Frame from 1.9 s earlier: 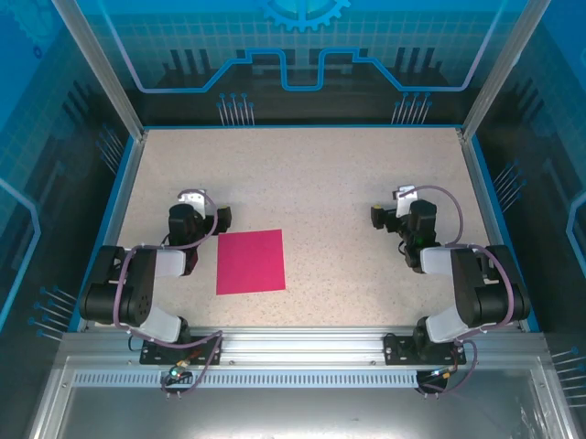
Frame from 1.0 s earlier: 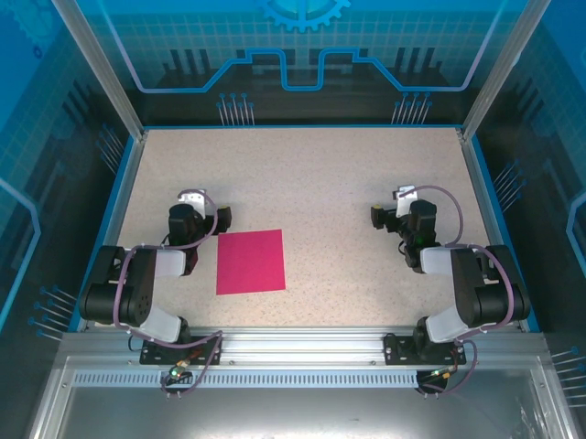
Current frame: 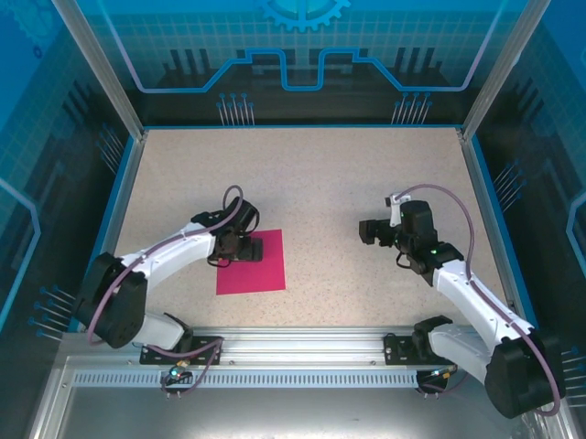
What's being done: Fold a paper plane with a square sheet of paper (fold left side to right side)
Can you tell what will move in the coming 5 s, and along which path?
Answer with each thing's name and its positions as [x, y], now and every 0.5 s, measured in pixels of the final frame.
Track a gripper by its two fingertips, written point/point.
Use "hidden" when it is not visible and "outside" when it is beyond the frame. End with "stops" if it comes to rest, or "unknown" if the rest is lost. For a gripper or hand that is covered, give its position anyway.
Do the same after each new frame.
pink square paper sheet: [250, 262] [255, 258] [295, 235] [300, 234] [306, 233] [305, 231] [304, 230] [311, 213] [314, 198] [314, 197] [314, 221]
robot's left gripper: [225, 254]/[254, 254] [239, 261]/[261, 261] [277, 238]/[298, 240] [283, 239]/[303, 239] [283, 249]/[296, 249] [285, 249]/[296, 248] [281, 247]/[293, 246] [254, 228]/[269, 221] [268, 203]/[277, 199] [291, 196]/[293, 195] [292, 217]/[292, 217]
robot's right gripper: [365, 223]/[396, 220] [362, 226]/[393, 222] [361, 227]/[392, 224] [330, 216]/[359, 214] [313, 218]/[342, 214] [309, 224]/[334, 221] [308, 233]/[319, 232] [310, 216]/[315, 217] [317, 202]/[319, 201] [319, 200]/[321, 200] [335, 214]/[351, 215]

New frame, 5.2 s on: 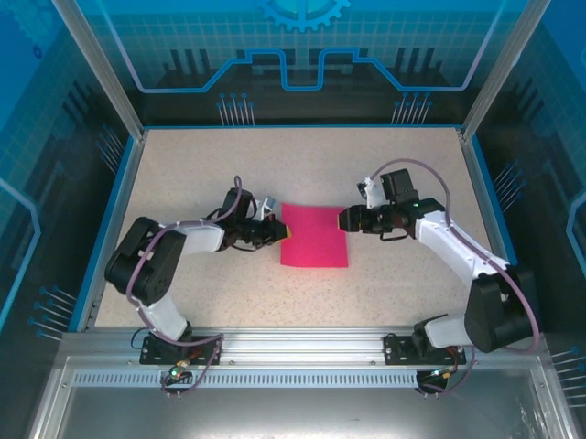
pink square paper sheet: [314, 236] [309, 244] [320, 240] [321, 239] [323, 239] stops
robot's left gripper: [290, 235]/[290, 235] [287, 241]/[288, 240] [308, 232]/[318, 228] [316, 238]/[323, 235] [316, 238]/[323, 236] [303, 239]/[315, 236] [306, 241]/[317, 239] stops
robot's right gripper: [339, 223]/[353, 224] [331, 244]/[335, 245] [331, 245]/[335, 245] [335, 227]/[345, 231] [326, 233]/[329, 235] [334, 232]/[334, 232] [335, 238]/[336, 239] [343, 229]/[354, 231] [352, 230]/[367, 232] stops

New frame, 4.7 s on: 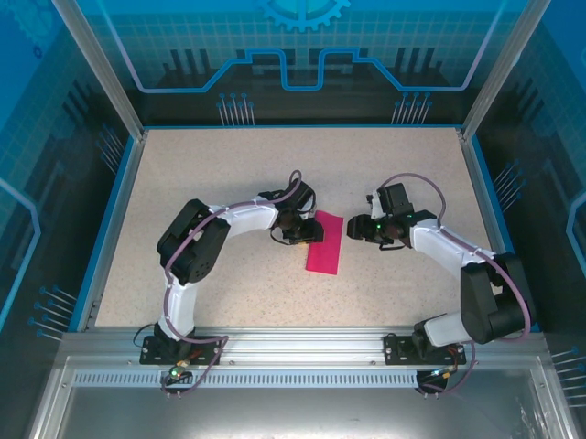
robot's left gripper: [308, 242]/[319, 241] [308, 242]/[319, 241] [308, 242]/[319, 241] [308, 242]/[320, 241] [314, 228]/[322, 227] [318, 243]/[325, 242] [306, 244]/[313, 244] [313, 240]/[319, 240] [317, 246]/[324, 246] [317, 247]/[323, 247] [315, 250]/[322, 250]
robot's right gripper: [350, 231]/[364, 234] [347, 234]/[361, 237] [335, 242]/[338, 243] [336, 244]/[339, 244] [336, 244]/[339, 245] [336, 244]/[339, 245] [336, 244]/[339, 245] [335, 244]/[338, 245] [335, 244]/[338, 244] [330, 227]/[333, 228] [325, 231]/[328, 232]

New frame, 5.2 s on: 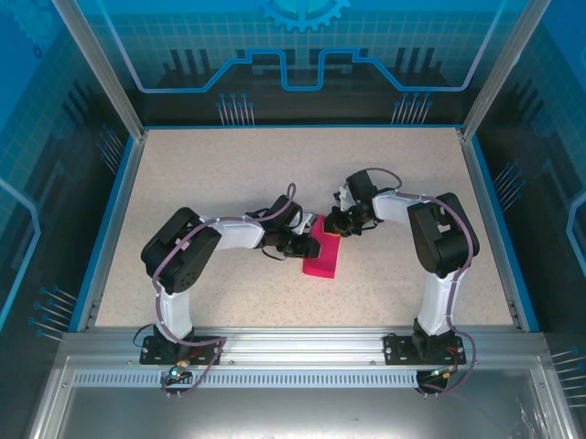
robot's left gripper: [312, 256]/[318, 256] [304, 274]/[310, 275] [310, 259]/[316, 260] [314, 246]/[321, 246] [317, 243]/[324, 243] stops
robot's right gripper: [325, 232]/[328, 233] [324, 232]/[327, 233] [322, 226]/[324, 227] [323, 211]/[332, 213] [334, 226]/[345, 228] [333, 230]/[335, 230] stops

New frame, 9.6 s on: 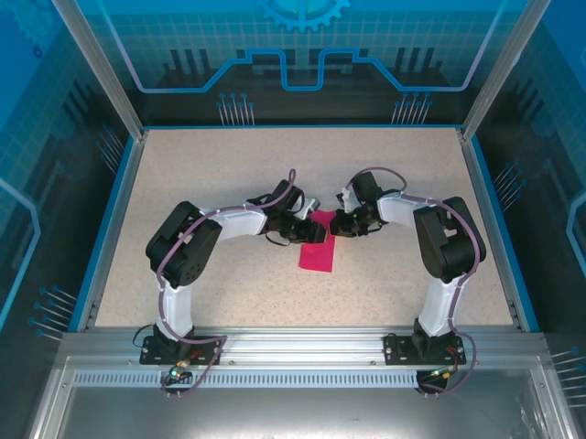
robot's left gripper: [316, 240]/[324, 240] [316, 241]/[324, 241] [316, 242]/[324, 242] [316, 243]/[324, 243] [316, 244]/[325, 244] [316, 244]/[325, 244] [316, 244]/[325, 244] [316, 243]/[325, 242] [317, 231]/[326, 231] [314, 230]/[322, 228] [313, 217]/[321, 214]
robot's right gripper: [331, 233]/[332, 233] [331, 234]/[332, 234] [331, 234]/[333, 235] [331, 234]/[332, 234] [331, 234]/[333, 234] [335, 222]/[344, 223] [330, 254]/[331, 254] stops

